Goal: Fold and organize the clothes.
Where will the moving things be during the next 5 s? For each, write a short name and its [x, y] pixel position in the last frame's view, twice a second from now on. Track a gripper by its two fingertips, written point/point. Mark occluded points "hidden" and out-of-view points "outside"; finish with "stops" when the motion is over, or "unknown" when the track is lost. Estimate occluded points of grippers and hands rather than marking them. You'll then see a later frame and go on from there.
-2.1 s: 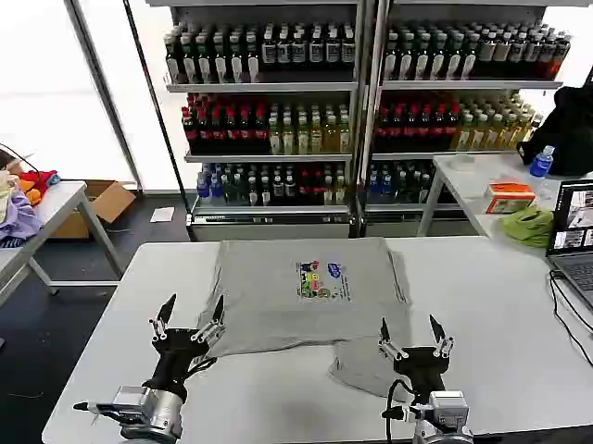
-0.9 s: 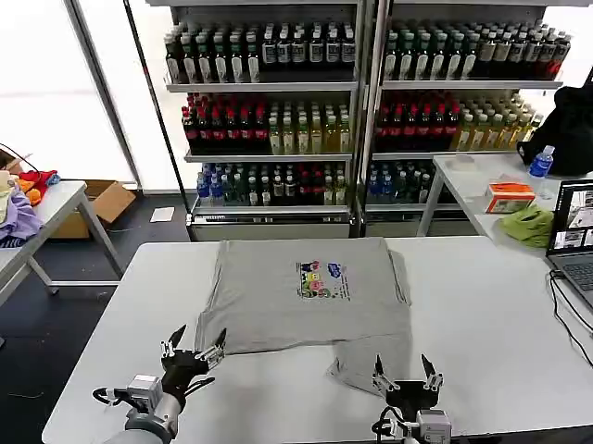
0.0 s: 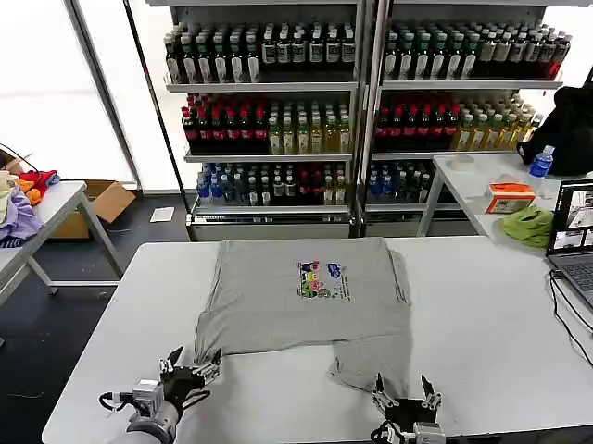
gray printed shirt: [310, 301] [310, 301] [310, 301] [310, 299] [310, 297] [309, 287] [309, 278] [309, 274] stops
robot's left gripper: [187, 346]/[219, 347] [188, 349]/[219, 350] [207, 354]/[207, 354] [211, 354]/[211, 354] [212, 337]/[212, 337] [214, 311]/[214, 311] [219, 286]/[219, 286] [220, 273]/[220, 273] [207, 273]/[234, 273] [201, 276]/[229, 275] [201, 283]/[229, 283]
robot's right gripper: [382, 373]/[418, 374] [380, 378]/[416, 378] [395, 382]/[395, 382] [393, 381]/[393, 381] [393, 350]/[393, 350] [398, 301]/[398, 301] [393, 265]/[393, 265] [389, 249]/[389, 249] [367, 251]/[396, 248] [363, 249]/[391, 253] [381, 262]/[411, 265]

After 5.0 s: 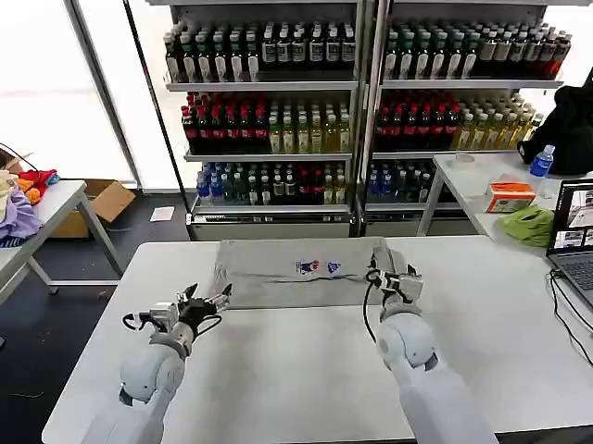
gray printed shirt: [309, 273] [309, 273] [309, 273] [309, 273] [308, 276] [308, 281] [312, 309] [319, 339] stops
robot's left gripper: [201, 283]/[229, 283] [196, 289]/[224, 289] [195, 289]/[223, 290] [213, 299]/[213, 299] [213, 305]/[213, 305] [206, 305]/[206, 305] [202, 332]/[202, 332] [189, 373]/[220, 377] [185, 376]/[223, 380] [190, 325]/[227, 330] [208, 290]/[238, 299]
robot's right gripper: [381, 262]/[411, 265] [393, 279]/[424, 279] [393, 286]/[423, 286] [405, 296]/[405, 296] [405, 305]/[405, 305] [406, 306]/[406, 306] [421, 333]/[421, 333] [416, 359]/[454, 358] [434, 364]/[477, 367] [447, 299]/[487, 300] [407, 255]/[438, 250]

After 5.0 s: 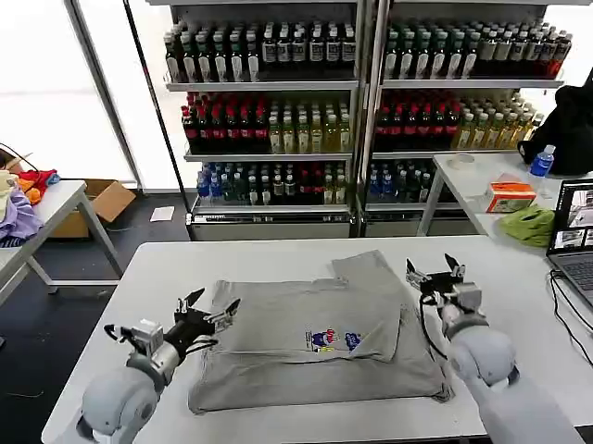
gray printed shirt: [320, 340] [320, 340] [320, 340] [320, 340] [320, 340] [320, 341] [319, 339] [318, 344] [318, 355] [321, 361] [321, 361]
robot's left gripper: [208, 290]/[238, 299] [209, 278]/[236, 285] [214, 271]/[239, 277] [227, 277]/[229, 277] [230, 286]/[231, 286] [231, 285]/[231, 285] [227, 275]/[227, 275] [223, 282]/[223, 282] [220, 307]/[220, 307] [218, 329]/[218, 329] [211, 330]/[240, 339]
robot's right gripper: [407, 255]/[438, 250] [381, 241]/[408, 235] [371, 250]/[395, 245] [366, 258]/[385, 254] [376, 264]/[376, 264] [380, 262]/[380, 262] [379, 247]/[379, 247] [381, 260]/[381, 260] [403, 297]/[403, 297] [414, 329]/[414, 329] [398, 342]/[431, 341]

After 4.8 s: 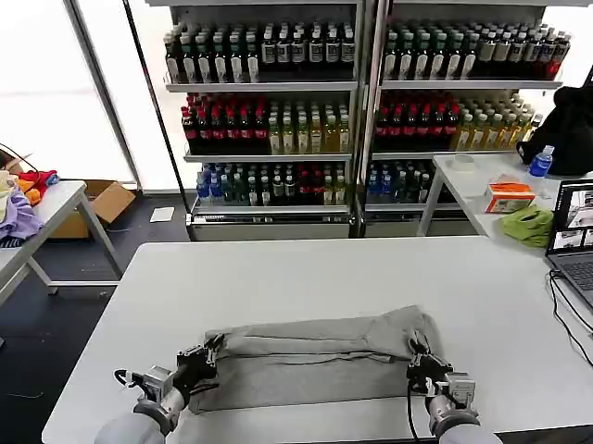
gray printed shirt: [321, 361] [321, 361] [321, 361] [321, 361] [321, 361] [314, 360] [257, 356] [171, 350] [170, 348] [193, 350] [199, 351]
robot's left gripper: [209, 331]/[236, 339] [209, 327]/[239, 336] [195, 326]/[227, 330] [201, 338]/[233, 339] [220, 351]/[221, 351] [223, 354]/[223, 354] [180, 346]/[180, 346] [46, 314]/[46, 314] [106, 301]/[106, 301] [195, 314]/[195, 314] [230, 319]/[230, 319]
robot's right gripper: [414, 339]/[414, 339] [403, 340]/[437, 339] [416, 296]/[453, 296] [416, 285]/[453, 284] [418, 278]/[456, 277] [422, 275]/[460, 275] [417, 267]/[454, 267] [412, 261]/[448, 261] [428, 264]/[467, 265] [433, 276]/[473, 278] [435, 285]/[475, 288]

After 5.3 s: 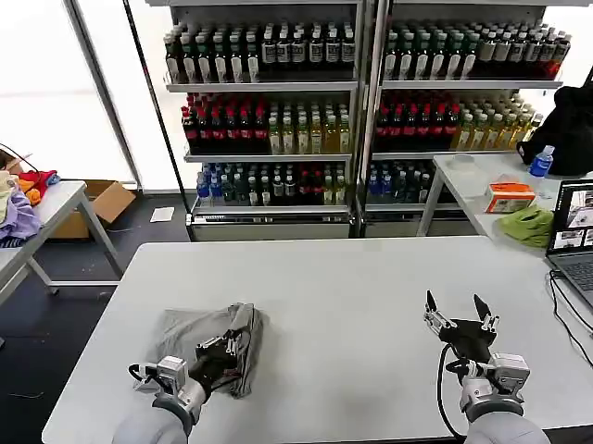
gray printed shirt: [201, 352] [207, 352] [207, 352] [207, 352] [207, 352] [207, 352] [198, 352] [143, 338] [117, 328] [167, 336] [222, 347]
robot's left gripper: [224, 320]/[255, 326] [256, 319]/[285, 321] [192, 305]/[223, 305] [156, 322]/[188, 323] [148, 333]/[179, 333] [166, 343]/[166, 343] [170, 340]/[170, 340] [104, 321]/[104, 321] [73, 291]/[73, 291] [193, 307]/[193, 307] [243, 314]/[274, 324]
robot's right gripper: [433, 290]/[472, 293] [427, 289]/[466, 292] [410, 287]/[448, 287] [403, 287]/[440, 286] [400, 290]/[436, 289] [392, 289]/[428, 287] [395, 286]/[431, 284] [395, 282]/[432, 281] [402, 285]/[439, 285] [424, 290]/[463, 292] [429, 295]/[469, 296]

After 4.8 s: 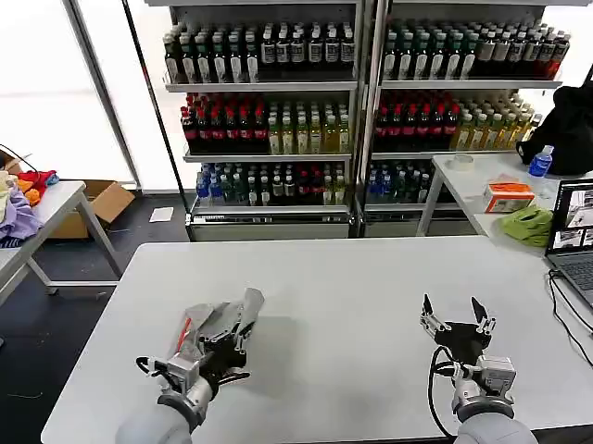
gray printed shirt: [211, 344] [238, 351] [238, 351] [238, 351] [245, 349] [252, 347] [259, 345] [304, 332] [340, 321] stops
robot's left gripper: [232, 315]/[259, 324] [264, 300]/[296, 308] [234, 290]/[265, 294] [186, 295]/[219, 296] [168, 299]/[202, 299] [164, 302]/[199, 301] [164, 303]/[198, 302] [171, 303]/[205, 302] [174, 306]/[208, 305] [173, 309]/[208, 309] [172, 316]/[207, 315]
robot's right gripper: [430, 293]/[470, 295] [420, 300]/[458, 300] [362, 306]/[394, 306] [309, 312]/[337, 311] [289, 322]/[304, 320] [293, 327]/[293, 327] [310, 322]/[310, 322] [363, 304]/[363, 304] [388, 284]/[416, 280] [348, 285]/[377, 274] [314, 307]/[339, 291]

